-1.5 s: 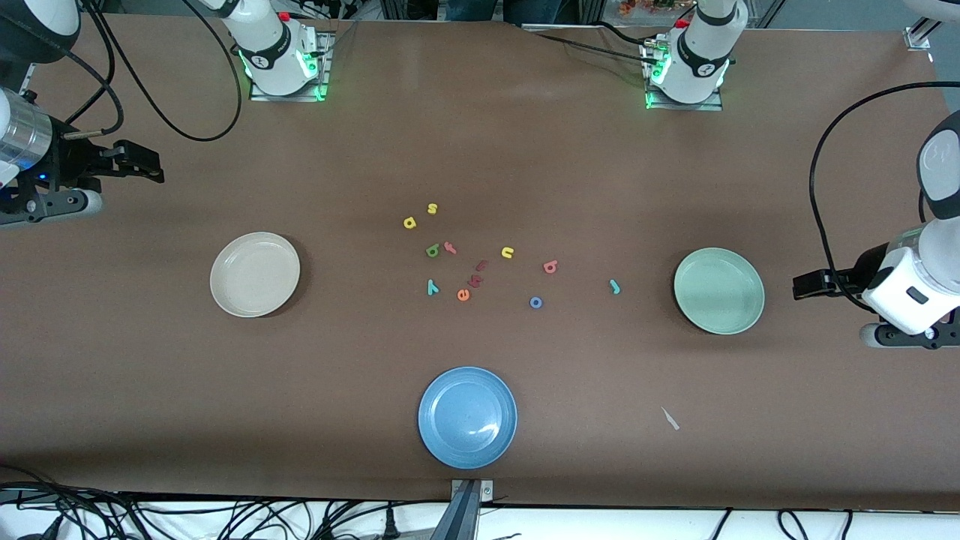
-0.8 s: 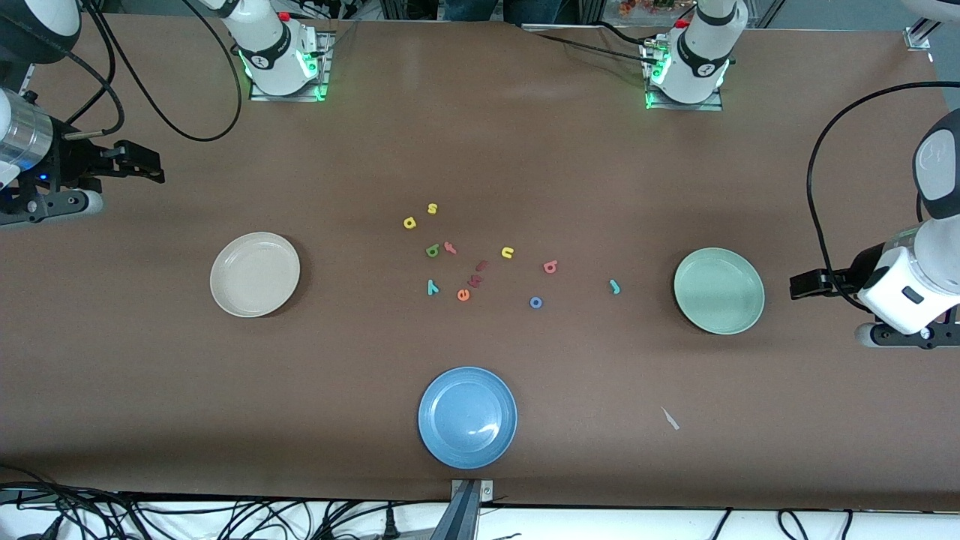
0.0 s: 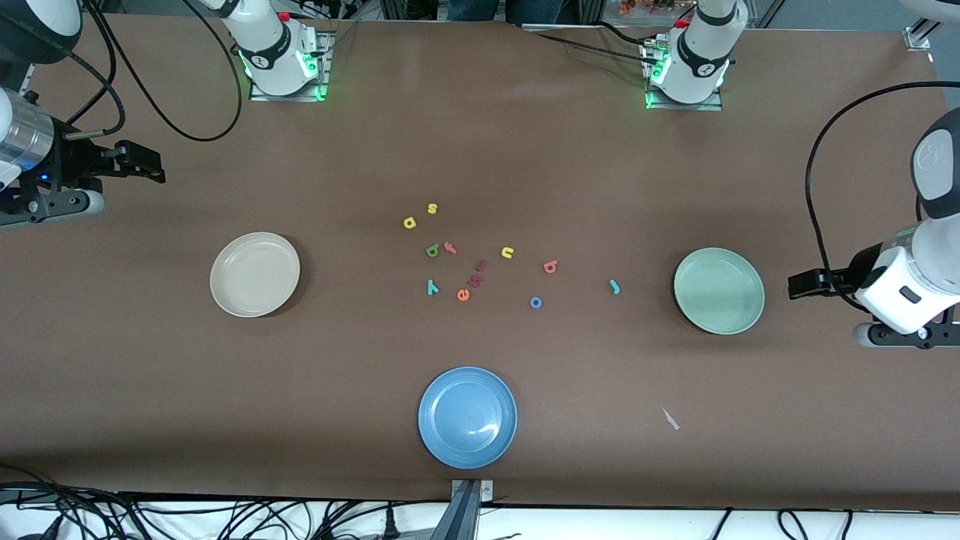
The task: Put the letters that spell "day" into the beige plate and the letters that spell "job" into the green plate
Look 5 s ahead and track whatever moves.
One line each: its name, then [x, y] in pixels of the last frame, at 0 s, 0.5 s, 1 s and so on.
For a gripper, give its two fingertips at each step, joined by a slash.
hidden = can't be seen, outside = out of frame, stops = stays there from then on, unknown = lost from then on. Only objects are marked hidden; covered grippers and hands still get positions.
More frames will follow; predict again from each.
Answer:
robot's left gripper: [791, 293]/[849, 293] [784, 292]/[842, 293] [788, 284]/[846, 284] [761, 279]/[816, 281] [681, 289]/[729, 282] [623, 294]/[663, 283] [608, 294]/[645, 283] [596, 299]/[629, 290] [586, 296]/[617, 289] [597, 296]/[606, 294] [601, 300]/[607, 298]
robot's right gripper: [104, 187]/[161, 178] [105, 187]/[162, 178] [107, 187]/[163, 178] [108, 191]/[165, 181] [111, 195]/[167, 185] [113, 198]/[169, 188] stops

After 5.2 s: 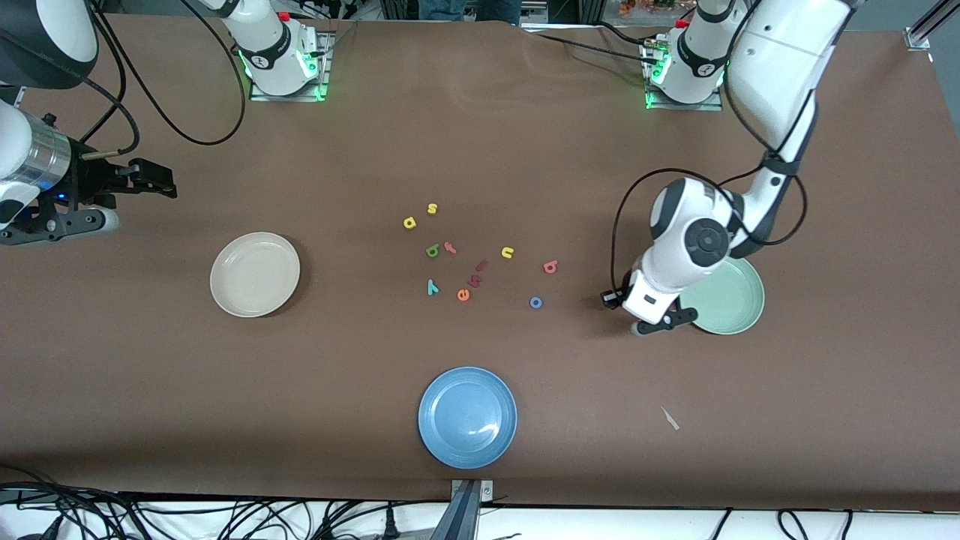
blue letter o: [535, 303] [535, 303] [535, 303] [535, 303] [535, 303] hidden hidden hidden hidden hidden [714, 283]
robot's left gripper: [612, 304]/[618, 303] [697, 302]/[704, 302] [699, 297]/[722, 297] [617, 295]/[656, 284] [531, 303]/[565, 286] [515, 303]/[547, 288] [525, 303]/[543, 295] [541, 308]/[551, 303] [653, 299]/[665, 297] [721, 283]/[732, 283] [710, 280]/[738, 281]
robot's right gripper: [118, 202]/[173, 192] [121, 203]/[176, 193] [129, 205]/[184, 194] [150, 208]/[204, 198] [184, 215]/[237, 204] [232, 226]/[284, 218] [288, 242]/[338, 235] [328, 252]/[375, 245] [382, 256]/[425, 249] [402, 265]/[442, 259] [411, 282]/[449, 274]

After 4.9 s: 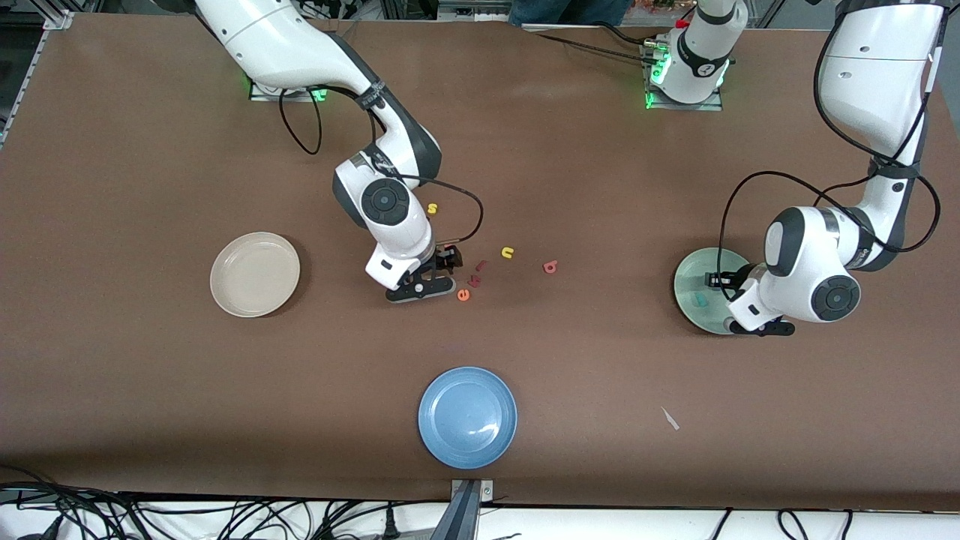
robot's left gripper: [710, 277]/[731, 278] [670, 277]/[711, 274] [557, 269]/[595, 257] [536, 275]/[570, 262] [536, 273]/[561, 263] [538, 270]/[554, 265] [543, 274]/[555, 269] [593, 293]/[607, 289] [704, 288]/[719, 288] [743, 276]/[758, 276] [730, 280]/[747, 280]
robot's right gripper: [408, 278]/[448, 270] [414, 286]/[449, 278] [418, 289]/[449, 282] [424, 289]/[444, 284] [428, 288]/[438, 286] [400, 297]/[411, 294] [305, 272]/[316, 268] [252, 246]/[262, 242] [250, 248]/[261, 243] [249, 249]/[262, 243] [298, 248]/[316, 242]

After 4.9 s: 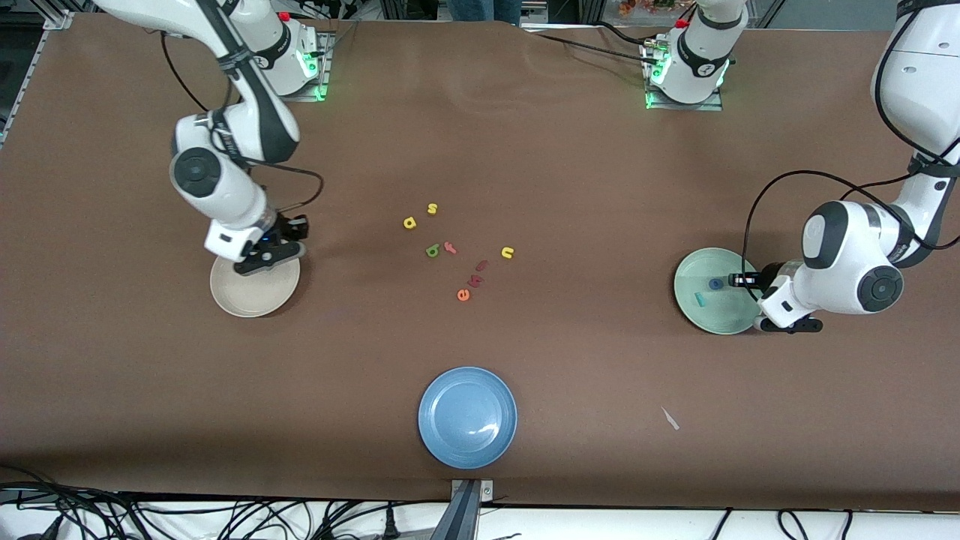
robot's left gripper: [732, 279]/[745, 279] [745, 287]/[785, 289] [785, 290]/[834, 291] [804, 299]/[858, 301] [798, 299]/[853, 303] [786, 296]/[841, 299] [785, 294]/[841, 298] [787, 294]/[843, 302] [788, 294]/[845, 302] [794, 294]/[851, 301] [805, 294]/[863, 300]
robot's right gripper: [281, 250]/[297, 244] [359, 243]/[380, 240] [405, 243]/[429, 244] [422, 246]/[445, 249] [425, 247]/[447, 250] [424, 248]/[447, 250] [418, 250]/[445, 253] [413, 252]/[440, 255] [414, 252]/[439, 255] [417, 250]/[442, 253] [421, 250]/[443, 251]

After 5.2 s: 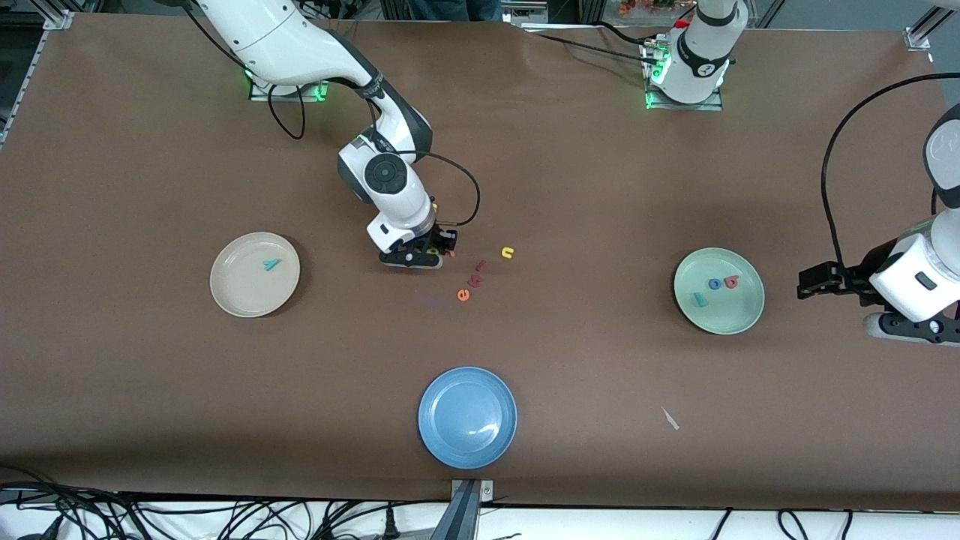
green letter d: [432, 251] [432, 251] hidden hidden hidden [264, 276] stops
robot's right gripper: [424, 250]/[443, 252] [427, 251]/[441, 252] [369, 254]/[384, 254] [279, 250]/[294, 246] [244, 263]/[259, 257] [245, 267]/[265, 259] [268, 262]/[296, 255] [338, 236]/[367, 234] [383, 224]/[418, 220] [387, 225]/[421, 215] [388, 223]/[421, 211]

